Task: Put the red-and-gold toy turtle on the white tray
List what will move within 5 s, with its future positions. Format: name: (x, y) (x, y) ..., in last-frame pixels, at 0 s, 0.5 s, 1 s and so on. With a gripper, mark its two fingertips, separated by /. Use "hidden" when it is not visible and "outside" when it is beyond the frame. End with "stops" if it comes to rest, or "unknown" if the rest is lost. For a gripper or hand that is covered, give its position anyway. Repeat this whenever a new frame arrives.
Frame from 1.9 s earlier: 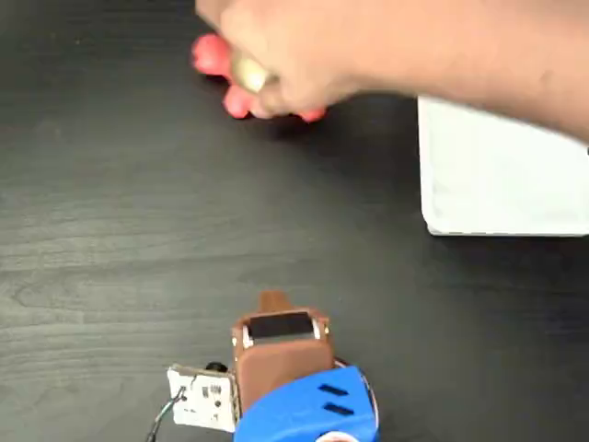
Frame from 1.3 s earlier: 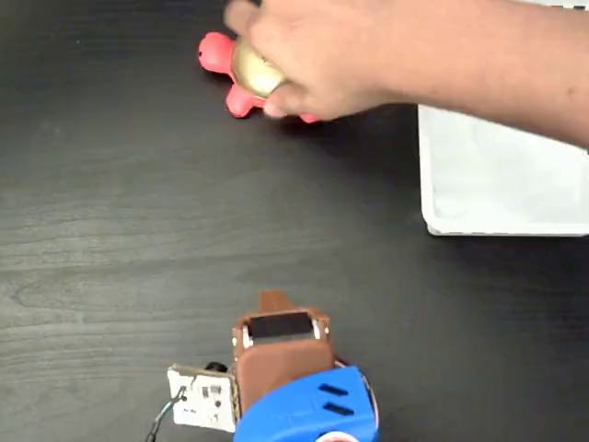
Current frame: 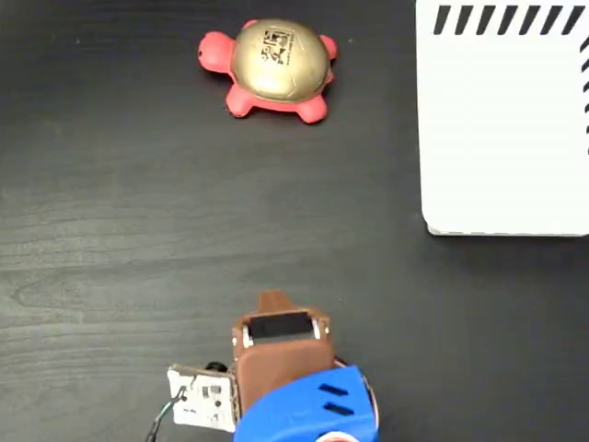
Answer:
robot gripper: (273, 298)/(272, 292) (273, 298)/(272, 292) (273, 298)/(272, 292) (273, 298)/(272, 292) (273, 298)/(272, 292) (245, 304)/(243, 298) (223, 221)/(221, 214) (205, 134)/(201, 114) (257, 102)/(250, 42) (275, 103)/(266, 21) (278, 107)/(270, 19)

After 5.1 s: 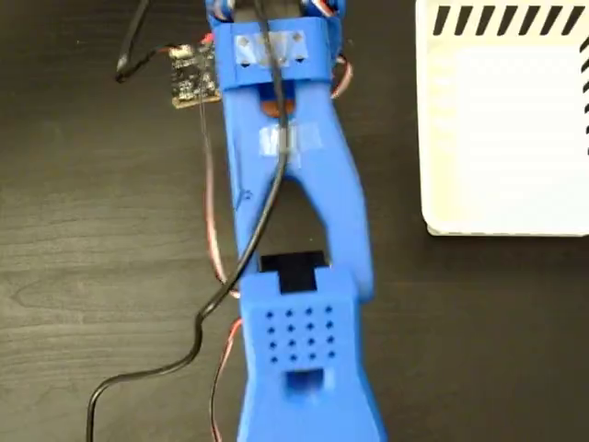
red-and-gold toy turtle: (273, 70) (273, 70) (273, 70) (280, 71) hidden (393, 87) (495, 126) (515, 104) (524, 96) (523, 100) (522, 103)
robot gripper: (279, 107)/(271, 18) (285, 107)/(278, 22) (287, 104)/(281, 29) (293, 105)/(288, 31) (307, 102)/(304, 24) (402, 125)/(411, 49) (500, 163)/(520, 91) (518, 140)/(541, 69) (527, 134)/(552, 59) (526, 144)/(554, 60) (523, 147)/(554, 57)

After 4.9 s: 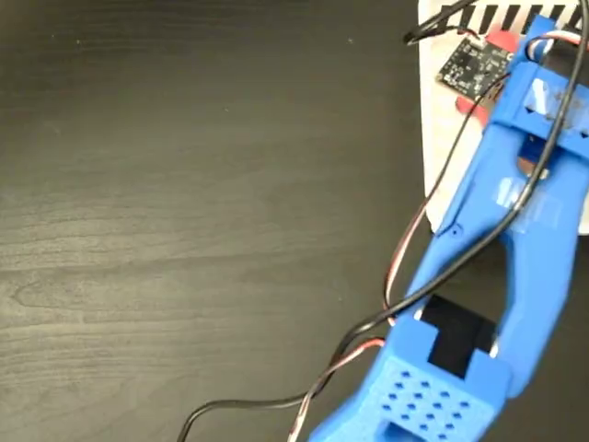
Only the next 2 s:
robot gripper: (525, 153)/(556, 61) (511, 107)/(539, 32) (454, 136)/(475, 82) (375, 203)/(386, 169) (296, 269)/(298, 257)

